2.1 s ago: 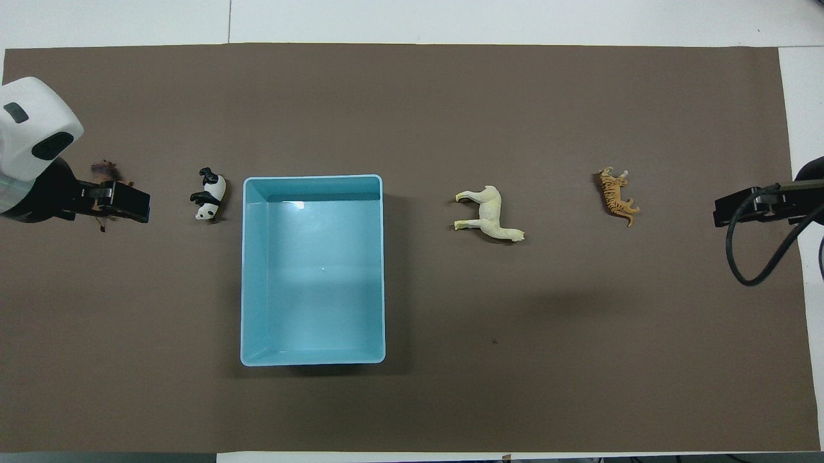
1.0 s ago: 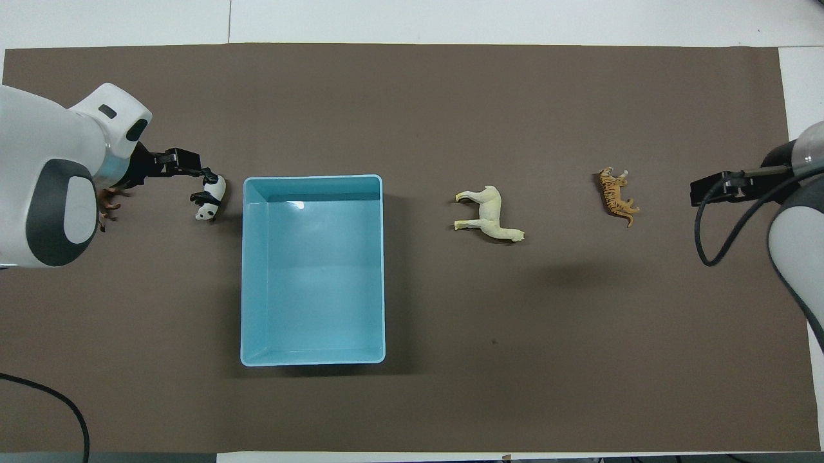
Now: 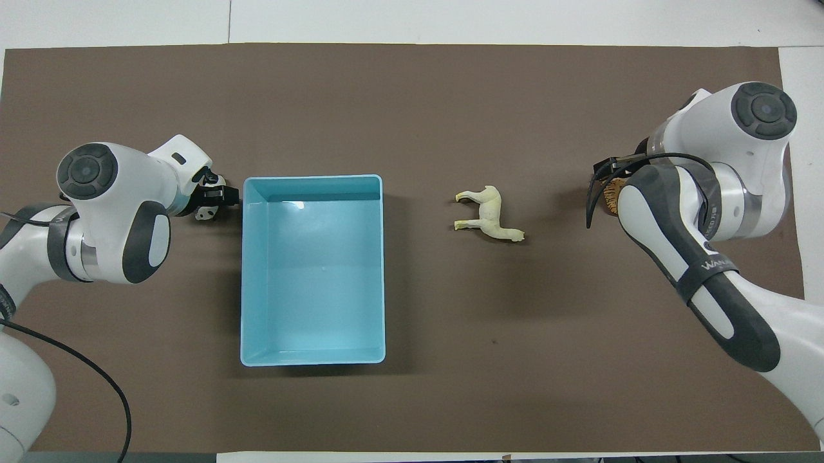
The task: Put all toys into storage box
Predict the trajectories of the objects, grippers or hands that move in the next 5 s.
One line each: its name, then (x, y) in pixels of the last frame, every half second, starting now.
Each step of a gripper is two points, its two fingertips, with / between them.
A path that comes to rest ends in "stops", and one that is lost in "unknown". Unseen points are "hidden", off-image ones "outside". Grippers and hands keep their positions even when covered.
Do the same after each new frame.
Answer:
black and white toy panda: (209, 194) (209, 194) (209, 193) (202, 186) (227, 199) (290, 233) (322, 281) (323, 283) hidden hidden (324, 282)
orange striped toy tiger: (617, 195) (617, 195) (617, 195) (617, 195) (615, 190) (613, 179) (609, 175) (402, 233) hidden hidden (292, 304)
robot's left gripper: (229, 198)/(184, 202) (229, 197)/(185, 200) (227, 197)/(190, 200) (217, 191)/(190, 193) (194, 187)/(163, 191) (300, 238)/(267, 248) (236, 211)/(183, 227) (115, 173)/(65, 185) (119, 154)/(73, 165) (117, 159)/(74, 169) (111, 172)/(82, 179)
robot's right gripper: (648, 170)/(602, 176) (639, 174)/(594, 179) (635, 183)/(592, 187) (628, 185)/(592, 189) (622, 185)/(595, 188) (623, 169)/(594, 173) (615, 167)/(581, 170) (420, 220)/(383, 220) (320, 288)/(287, 292) (343, 280)/(288, 275) (443, 204)/(391, 191)

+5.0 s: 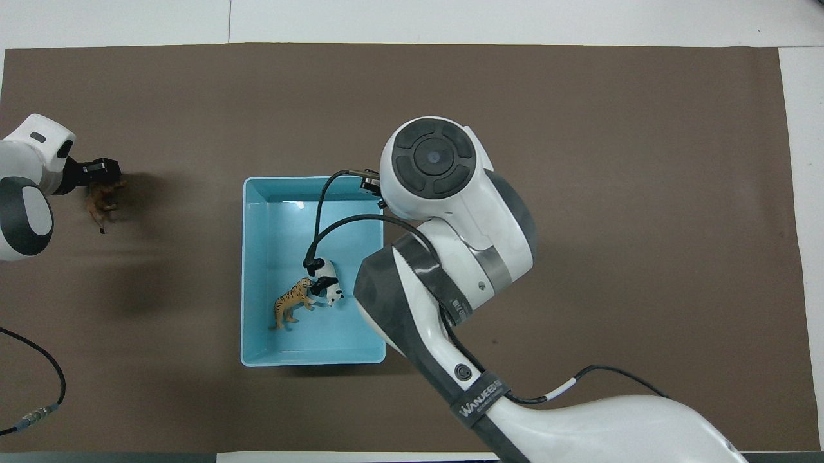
brown toy lion: (103, 194) (104, 188) (178, 208) (278, 256) (311, 274) (310, 274) hidden (310, 278) (307, 285) stops
cream toy llama: hidden (488, 215) (488, 215) (487, 214) (488, 213) (478, 209) (353, 247) hidden (358, 307) stops
robot's left gripper: (111, 172)/(81, 179) (118, 172)/(98, 177) (181, 187)/(159, 200) (314, 238)/(293, 254) (285, 220)/(242, 254) (176, 209)/(117, 231) (145, 230)/(79, 239) (138, 228)/(73, 229) (148, 223)/(84, 223) (146, 221)/(81, 221) (144, 214)/(79, 215)
robot's right gripper: (436, 206)/(384, 192) (502, 200)/(455, 191) (514, 212)/(469, 210) (516, 216)/(472, 216) (504, 217)/(482, 217) (495, 209)/(473, 209) (358, 246)/(331, 247) (353, 285)/(315, 285) (412, 234)/(355, 220) (592, 142)/(535, 144) (680, 166)/(620, 166)

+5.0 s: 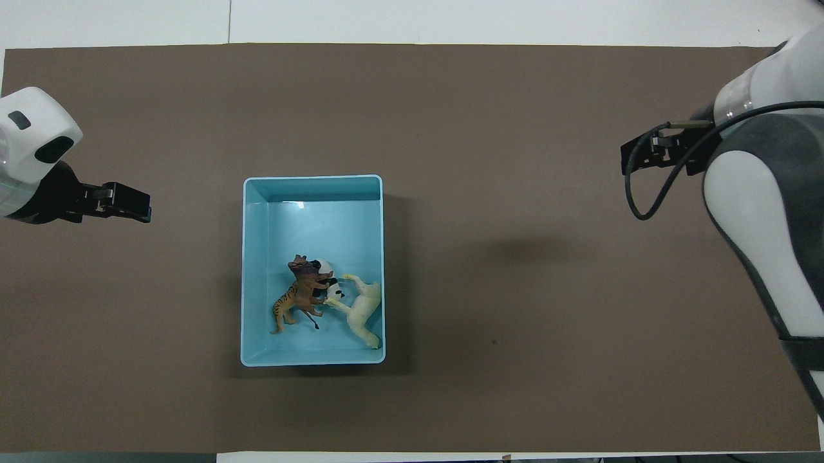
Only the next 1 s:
robot's right gripper: (684, 168)/(624, 167) (762, 187)/(696, 187) (764, 206)/(696, 207)

